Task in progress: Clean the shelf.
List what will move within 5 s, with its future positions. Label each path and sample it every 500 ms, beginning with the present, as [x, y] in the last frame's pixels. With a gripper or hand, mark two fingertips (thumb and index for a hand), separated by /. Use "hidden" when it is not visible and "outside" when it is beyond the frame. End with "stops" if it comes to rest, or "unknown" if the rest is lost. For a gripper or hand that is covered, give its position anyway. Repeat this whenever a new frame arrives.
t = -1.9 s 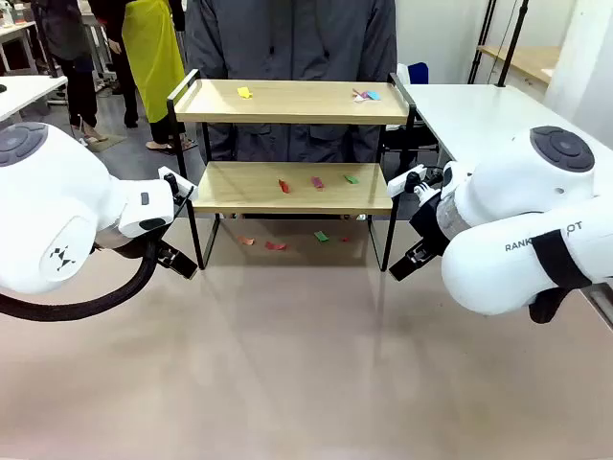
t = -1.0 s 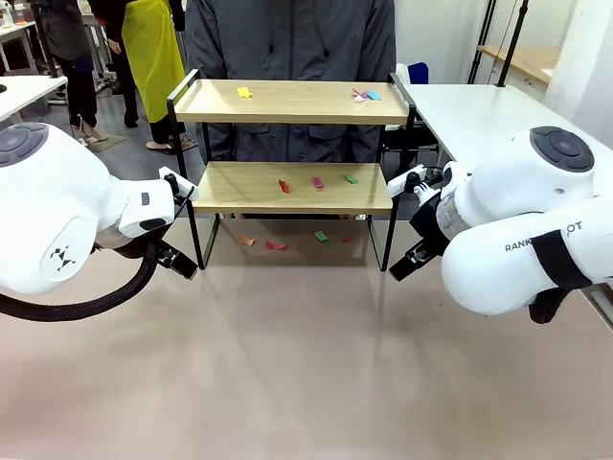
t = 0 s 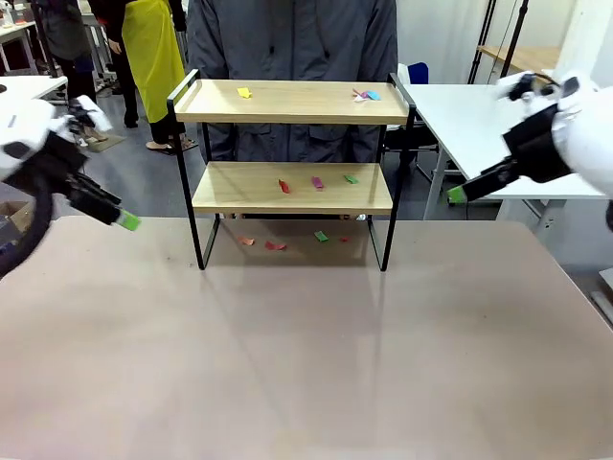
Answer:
turquoise microfiber duster: hidden hidden hidden hidden hidden hidden hidden hidden hidden [186, 129] [168, 120]
human hand: outside outside outside outside outside outside outside outside outside [172, 125]/[172, 145] [153, 121]/[159, 142]
robot's left gripper: [133, 226]/[117, 205] [105, 217]/[103, 200] [104, 216]/[101, 197] [120, 190]/[123, 175] [108, 193]/[119, 174] [91, 202]/[109, 180] [83, 189]/[101, 168] [79, 185]/[98, 163] stops
robot's right gripper: [484, 180]/[454, 196] [506, 191]/[483, 206] [504, 186]/[480, 203] [523, 171]/[508, 185] [512, 175]/[504, 192] [518, 171]/[516, 188] [517, 165]/[516, 181] stops

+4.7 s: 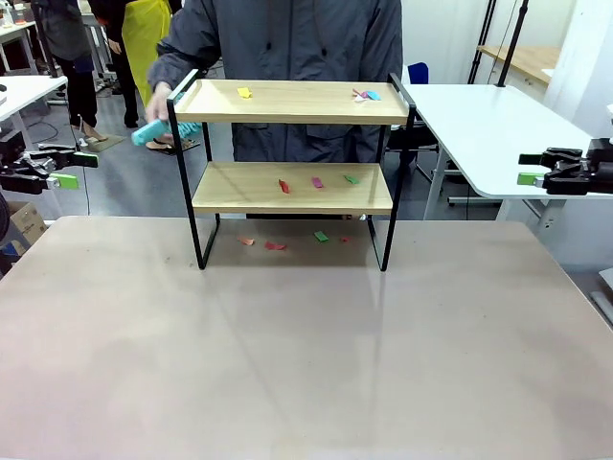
turquoise microfiber duster: [175, 123] [163, 118] [156, 114] [154, 109] [150, 108] stops
human hand: [164, 119]/[167, 140] [146, 122]/[155, 144] [136, 123]/[148, 145] [137, 119]/[149, 141] [132, 117]/[146, 138] stops
robot's left gripper: [79, 184]/[97, 163] [79, 184]/[97, 163] [79, 184]/[97, 163] [78, 183]/[96, 162] [56, 121]/[67, 108] [80, 115]/[52, 108] [88, 122]/[58, 116] [90, 114]/[57, 108] [109, 127]/[65, 118] [128, 147]/[84, 138] [123, 149]/[115, 148]

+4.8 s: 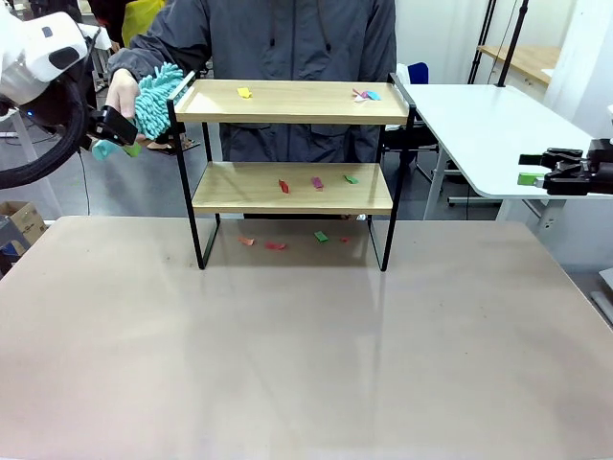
turquoise microfiber duster: [147, 108] [148, 110] [150, 111] [144, 112] [150, 116] [137, 123] [78, 164] [47, 209] [56, 258] [53, 266] [53, 266]
human hand: [128, 118]/[143, 139] [130, 119]/[143, 140] [132, 121]/[144, 141] [118, 106]/[137, 143] [193, 186]/[181, 184] outside outside outside outside outside [293, 57]/[290, 61]
robot's left gripper: [131, 153]/[101, 148] [125, 149]/[108, 146] [115, 151]/[109, 149] [111, 148]/[104, 147] [114, 152]/[107, 151] [82, 149]/[75, 147] outside outside outside outside outside

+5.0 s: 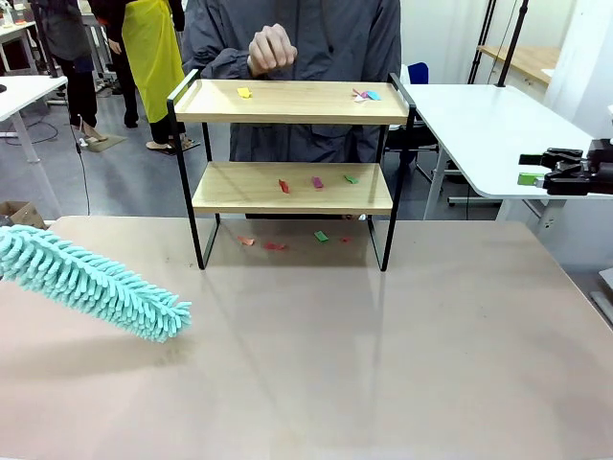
turquoise microfiber duster: [53, 266] [53, 266] [53, 266] [53, 266] [135, 206] [239, 89] [302, 25] [322, 35] [353, 49] [392, 49] [397, 55]
human hand: [293, 57]/[290, 61] [295, 65]/[289, 71] [297, 73]/[289, 81] [298, 76]/[288, 85] [295, 74]/[288, 83] outside outside outside outside outside outside
robot's left gripper: outside outside outside outside outside [57, 75]/[58, 68] [196, 57]/[189, 52] [181, 45]/[174, 40] [320, 83]/[305, 80] [414, 61]/[400, 62] [422, 80]/[410, 81]

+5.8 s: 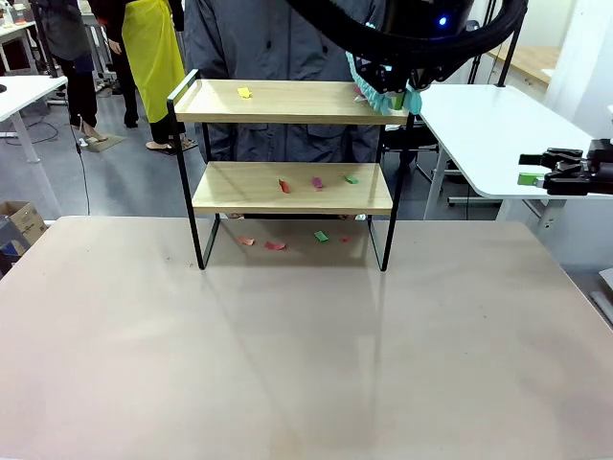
turquoise microfiber duster: [383, 71] [382, 76] [382, 80] [367, 80] [327, 72] [271, 61] [215, 50] [180, 27] [189, 5] [220, 20] [238, 54]
yellow paper scrap: [244, 92] [244, 92] [244, 92] [244, 92] [242, 96] [231, 117] [220, 139] [225, 166] [243, 188] stops
pink paper scrap: [360, 95] hidden hidden hidden hidden hidden hidden [196, 84] stops
robot's left gripper: [410, 102]/[400, 104] [418, 99]/[409, 101] [415, 110]/[405, 111] [383, 114]/[374, 114] [340, 111]/[331, 110] [276, 120]/[267, 118] [201, 117]/[193, 113] [143, 46]/[133, 39] [167, 22]/[157, 15] [208, 35]/[197, 32] [229, 81]/[219, 80]

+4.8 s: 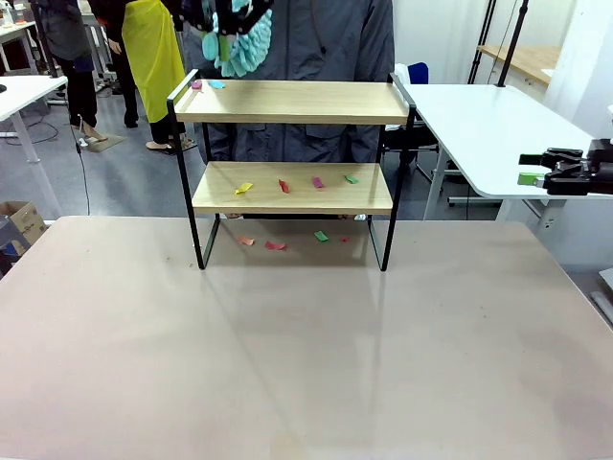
turquoise microfiber duster: [238, 36] [230, 72] [203, 69] [228, 46] [253, 23] [239, 79] [204, 222] [192, 269] [187, 287] stops
blue paper scrap: [216, 84] [216, 84] hidden hidden [198, 227] [198, 227] hidden [198, 227] stops
pink paper scrap: [196, 84] [196, 84] hidden hidden [231, 244] [231, 244] hidden [231, 244] stops
robot's left gripper: [224, 61]/[214, 59] [226, 102]/[217, 100] [169, 102]/[160, 98] [154, 51]/[144, 46] [205, 17]/[194, 17] [131, 93]/[124, 91] [66, 228]/[66, 222] [68, 269]/[68, 262] stops

